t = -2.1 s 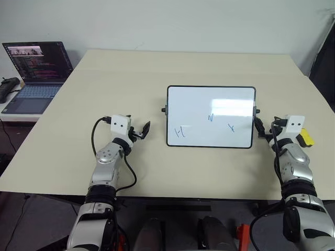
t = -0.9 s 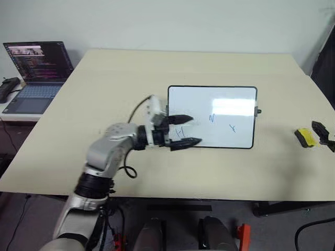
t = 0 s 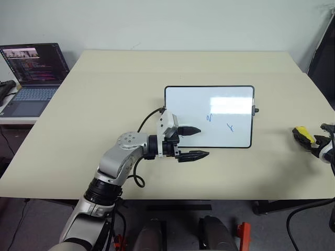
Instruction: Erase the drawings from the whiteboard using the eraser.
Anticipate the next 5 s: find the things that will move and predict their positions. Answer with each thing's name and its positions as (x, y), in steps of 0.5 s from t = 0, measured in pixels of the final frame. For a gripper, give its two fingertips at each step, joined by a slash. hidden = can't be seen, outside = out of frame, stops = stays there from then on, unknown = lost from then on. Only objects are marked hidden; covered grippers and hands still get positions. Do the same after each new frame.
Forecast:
yellow and black eraser: (304, 137) (303, 136) (279, 133) (223, 128) (178, 124) (176, 123) (179, 132) (181, 122) (192, 132) (242, 126) (270, 121)
left gripper: (201, 131)/(209, 153) (201, 132)/(209, 154) (190, 132)/(199, 154) (165, 131)/(175, 152) (145, 130)/(157, 150) (145, 130)/(157, 150) (146, 129)/(159, 149) (149, 125)/(160, 146) (150, 122)/(161, 144) (146, 115)/(157, 137) (144, 111)/(155, 133)
right gripper: (294, 134)/(316, 127) (296, 135)/(309, 130) (276, 134)/(283, 129) (219, 131)/(224, 124) (174, 128)/(176, 118) (173, 127)/(175, 118) (176, 135)/(178, 127) (179, 125)/(180, 117) (188, 135)/(191, 126) (232, 130)/(242, 121) (255, 125)/(270, 116)

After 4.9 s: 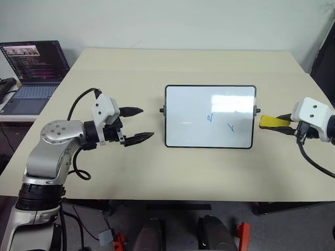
yellow and black eraser: (275, 123) (251, 113) (219, 102) (210, 102) (199, 142) (208, 114) (208, 118) (214, 111) (267, 123) (279, 124) (272, 120)
left gripper: (143, 110)/(154, 133) (147, 112)/(158, 134) (154, 114)/(163, 136) (155, 117)/(164, 139) (154, 117)/(163, 140) (155, 115)/(165, 138) (155, 113)/(164, 136) (156, 108)/(166, 131) (147, 109)/(156, 131) (145, 113)/(154, 135) (146, 113)/(155, 136)
right gripper: (260, 127)/(275, 118) (237, 116)/(252, 109) (206, 104)/(221, 99) (200, 103)/(213, 98) (192, 146)/(200, 138) (204, 117)/(210, 110) (204, 121)/(210, 113) (207, 115)/(217, 108) (254, 127)/(269, 119) (264, 127)/(281, 119) (257, 122)/(274, 115)

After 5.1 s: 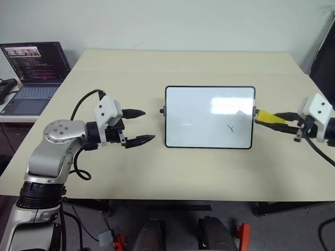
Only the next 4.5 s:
yellow and black eraser: (270, 119) (235, 111) (227, 139) (236, 126) (237, 142) (253, 144) (281, 141) (309, 137) (307, 137) (311, 140)
left gripper: (146, 113)/(155, 136) (149, 112)/(158, 135) (148, 112)/(158, 135) (148, 112)/(158, 135) (151, 114)/(160, 137) (163, 117)/(170, 141) (176, 120)/(182, 144) (188, 123)/(194, 148) (163, 107)/(173, 129) (129, 103)/(148, 113)
right gripper: (255, 121)/(272, 115) (225, 110)/(239, 108) (221, 142)/(229, 135) (228, 128)/(239, 122) (230, 145)/(240, 139) (246, 146)/(256, 140) (276, 143)/(285, 137) (305, 139)/(314, 133) (303, 125)/(321, 121) (280, 119)/(302, 118)

